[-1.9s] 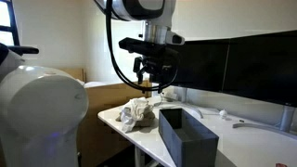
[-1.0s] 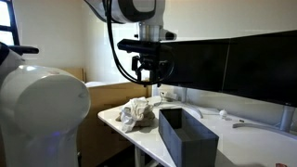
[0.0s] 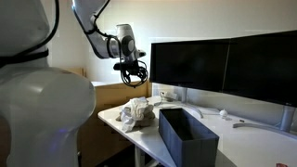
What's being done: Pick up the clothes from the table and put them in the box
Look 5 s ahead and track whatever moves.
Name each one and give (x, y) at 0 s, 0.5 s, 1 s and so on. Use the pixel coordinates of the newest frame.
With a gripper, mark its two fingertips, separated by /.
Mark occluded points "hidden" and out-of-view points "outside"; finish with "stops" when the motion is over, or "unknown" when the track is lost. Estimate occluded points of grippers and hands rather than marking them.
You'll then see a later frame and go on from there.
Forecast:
white cloth: (135, 112) (135, 112) (135, 112) (134, 115) (133, 116) (133, 111) (132, 103) (132, 94) (132, 77) (142, 61) (159, 59)
gripper: (142, 84)/(131, 83) (147, 90)/(136, 91) (141, 97)/(129, 99) (140, 109)/(128, 110) (134, 114)/(126, 114) (133, 110)/(129, 110) (132, 101)/(129, 101) (130, 86)/(127, 86) (130, 67)/(127, 67) (140, 48)/(136, 49) (158, 46)/(154, 47)

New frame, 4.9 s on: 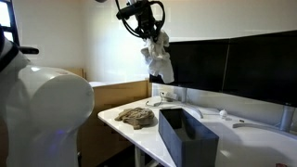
white cloth: (158, 58) (164, 72) (169, 86) (177, 97) (185, 107) (189, 114) (191, 122) (195, 127) (201, 130) (199, 125) (196, 118)
dark grey fabric box: (187, 139) (187, 139) (187, 139) (187, 139) (187, 139) (187, 139) (187, 139) (189, 139) (193, 140) (197, 140) (202, 140)
gripper: (157, 45)/(152, 46) (163, 58)/(158, 58) (170, 73)/(165, 72) (177, 83)/(173, 82) (185, 93)/(180, 91) (191, 103)/(187, 101) (193, 116)/(189, 114) (191, 127)/(187, 124) (201, 129)/(196, 126) (210, 130)/(205, 127) (196, 112)/(192, 110)

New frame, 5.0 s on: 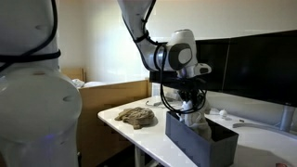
gripper: (196, 112)/(192, 110) (189, 110)/(185, 109) (197, 120)/(189, 117) (208, 124)/(192, 116) (196, 107)/(181, 102) (190, 97)/(179, 94) (187, 103)/(179, 100) (193, 105)/(180, 101) (190, 108)/(182, 106) (185, 108)/(184, 107) (184, 107)/(184, 107)

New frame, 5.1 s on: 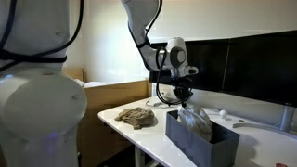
gripper: (184, 107)/(184, 107) (186, 107)/(183, 106) (204, 105)/(193, 103) (213, 104)/(197, 100) (204, 106)/(189, 101) (210, 115)/(194, 109) (210, 115)/(194, 109) (210, 116)/(193, 110) (210, 119)/(192, 114) (197, 114)/(182, 110) (197, 115)/(181, 111)

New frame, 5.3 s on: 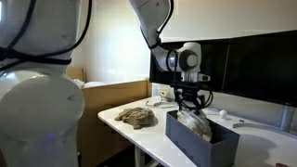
white cloth: (195, 124) (195, 124) (195, 124) (195, 125) (181, 122) (180, 116) (180, 116) (185, 119) stops
dark grey fabric box: (202, 140) (202, 140) (202, 140) (200, 140) (179, 135) (177, 129) (177, 128) (178, 132) stops
gripper: (197, 115)/(181, 111) (199, 112)/(183, 108) (200, 112)/(185, 108) (198, 117)/(189, 114) (195, 113)/(191, 112) (195, 107)/(192, 106) (195, 104)/(192, 103) (200, 105)/(192, 103) (202, 107)/(187, 103) (202, 116)/(189, 112) (195, 110)/(191, 108)

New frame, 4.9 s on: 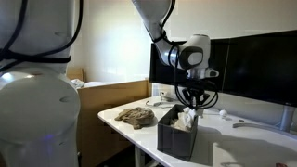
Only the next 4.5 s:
white cloth: (187, 120) (187, 120) (187, 119) (187, 119) (187, 119) (186, 120) (181, 119) stops
dark grey fabric box: (178, 133) (178, 133) (178, 133) (178, 133) (178, 133) (178, 133) (175, 127) (175, 123) (177, 122) (178, 122)
gripper: (197, 110)/(191, 108) (189, 112)/(188, 111) (192, 109)/(186, 106) (201, 104)/(188, 99) (203, 113)/(190, 103) (207, 118)/(197, 110) (196, 118)/(194, 115) (195, 114)/(193, 113) (196, 110)/(193, 108) (198, 111)/(190, 103)

